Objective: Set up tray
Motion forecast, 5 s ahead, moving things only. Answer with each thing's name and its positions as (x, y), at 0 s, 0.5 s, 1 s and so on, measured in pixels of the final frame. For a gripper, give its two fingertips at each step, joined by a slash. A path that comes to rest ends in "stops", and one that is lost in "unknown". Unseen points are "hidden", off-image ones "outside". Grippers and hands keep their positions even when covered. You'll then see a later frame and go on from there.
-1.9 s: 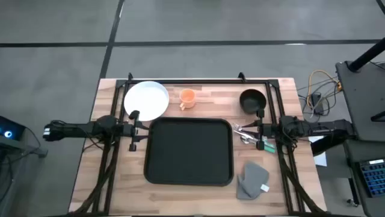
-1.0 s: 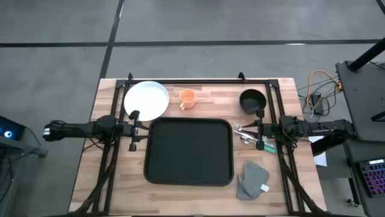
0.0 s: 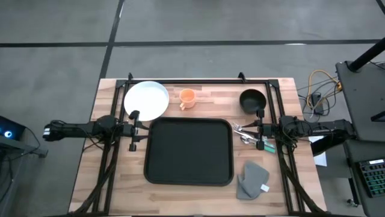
robot's left gripper: (154, 131)/(153, 135) (154, 131)/(153, 135) (154, 131)/(153, 135) (154, 131)/(153, 135) (154, 131)/(153, 135) (154, 131)/(153, 135) (154, 131)/(153, 135) (154, 131)/(153, 135) (154, 128)/(153, 132) (145, 106)/(147, 110) (142, 104)/(144, 107)

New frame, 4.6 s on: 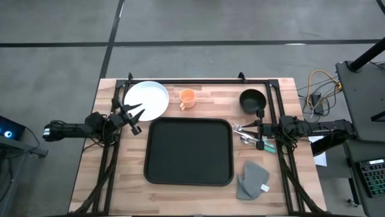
robot's left gripper: (143, 105)/(146, 108) (142, 102)/(144, 106) (151, 96)/(154, 99) (166, 92)/(168, 96) (178, 97)/(179, 100) (185, 98)/(186, 101) (187, 98)/(189, 101) (187, 99)/(188, 102) (189, 101)/(190, 104) (189, 103)/(190, 103) (186, 105)/(186, 105)

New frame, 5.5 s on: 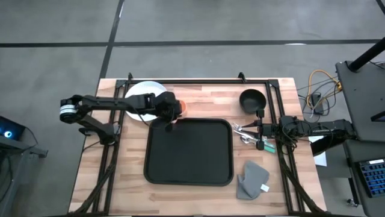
orange mug: (178, 110) (175, 118) (171, 124) (166, 124) (162, 125) stops
robot's left gripper: (181, 114)/(181, 114) (178, 121)/(178, 121) (176, 127)/(176, 127) (168, 125)/(168, 125) (166, 125)/(166, 125) (165, 125)/(165, 125) (164, 125)/(165, 125) (164, 125)/(165, 125) (164, 125)/(165, 126) (164, 130)/(165, 130) (162, 130)/(165, 135)

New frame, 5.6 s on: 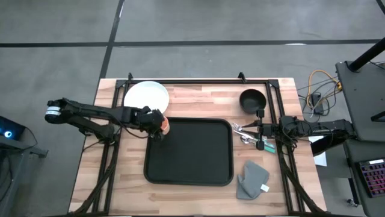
white plate: (146, 101) (146, 101) (146, 101) (146, 101) (146, 101) (146, 101) (146, 101) (146, 101) (146, 101) (150, 97) (164, 82)
robot's left gripper: (160, 123)/(163, 129) (151, 116)/(154, 123) (153, 99)/(158, 104) (165, 95)/(170, 99) (168, 93)/(173, 97) (168, 95)/(173, 99) (165, 98)/(171, 102) (167, 100)/(171, 103) (169, 102)/(169, 102) (169, 102)/(169, 102) (175, 95)/(175, 95)

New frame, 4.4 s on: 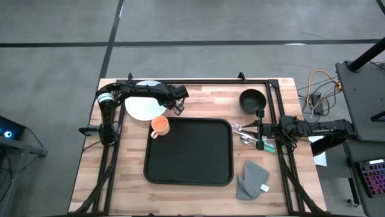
white plate: (147, 100) (162, 85) (176, 83) (184, 92) (190, 98) (199, 112) (202, 132) (194, 148) (180, 153) (176, 154) (172, 156)
robot's left gripper: (169, 102)/(169, 102) (172, 98)/(172, 98) (187, 93)/(187, 93) (187, 107)/(187, 107) (191, 114)/(191, 114) (195, 131)/(195, 131) (194, 151)/(194, 151) (187, 169)/(187, 169) (178, 176)/(178, 176) (174, 179)/(174, 179) (173, 181)/(173, 181)

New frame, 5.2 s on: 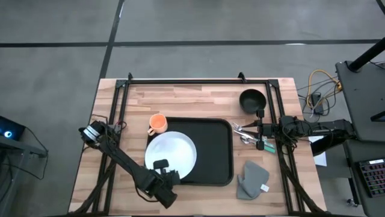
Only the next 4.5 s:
robot's left gripper: (173, 182)/(173, 182) (172, 182)/(172, 184) (171, 179)/(171, 184) (174, 182)/(174, 187) (183, 180)/(182, 184) (178, 155)/(177, 159) (168, 140)/(167, 145) (159, 137)/(158, 141) (150, 134)/(149, 139) (149, 135)/(148, 139)

